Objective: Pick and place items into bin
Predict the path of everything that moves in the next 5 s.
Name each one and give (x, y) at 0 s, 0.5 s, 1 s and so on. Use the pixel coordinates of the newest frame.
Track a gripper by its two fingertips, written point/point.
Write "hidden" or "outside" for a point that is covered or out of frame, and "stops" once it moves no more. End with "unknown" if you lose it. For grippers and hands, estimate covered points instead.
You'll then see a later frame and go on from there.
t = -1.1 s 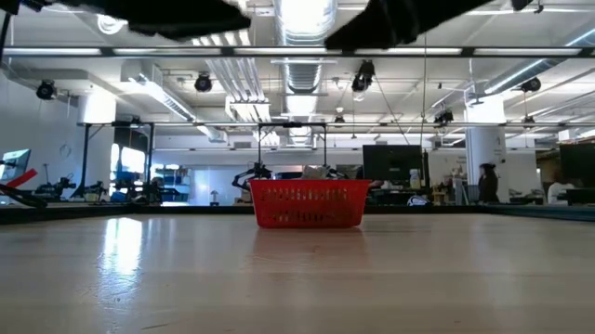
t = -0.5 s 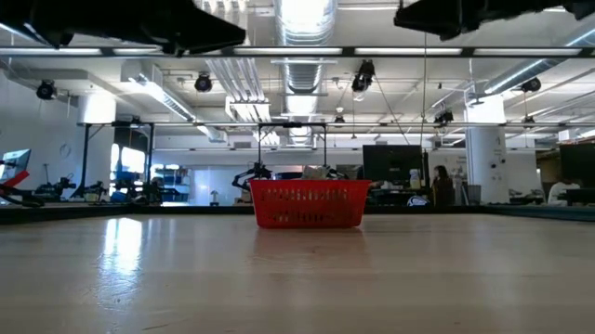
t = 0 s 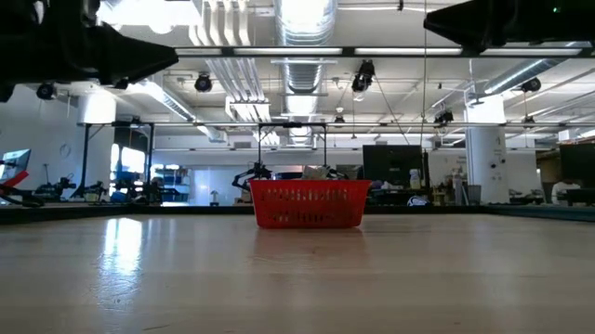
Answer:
robot's left gripper: (180, 57)/(179, 53) (184, 63)/(182, 59) (181, 86)/(175, 84) (170, 89)/(162, 86) (154, 88)/(143, 86) (151, 97)/(137, 96) (152, 107)/(138, 107) (154, 111)/(140, 111) (154, 117)/(140, 118) stops
robot's right gripper: (423, 20)/(420, 24) (425, 34)/(422, 38) (439, 49)/(435, 53) (457, 49)/(453, 52) (464, 51)/(460, 54) (465, 79)/(461, 81) (465, 92)/(461, 94) stops

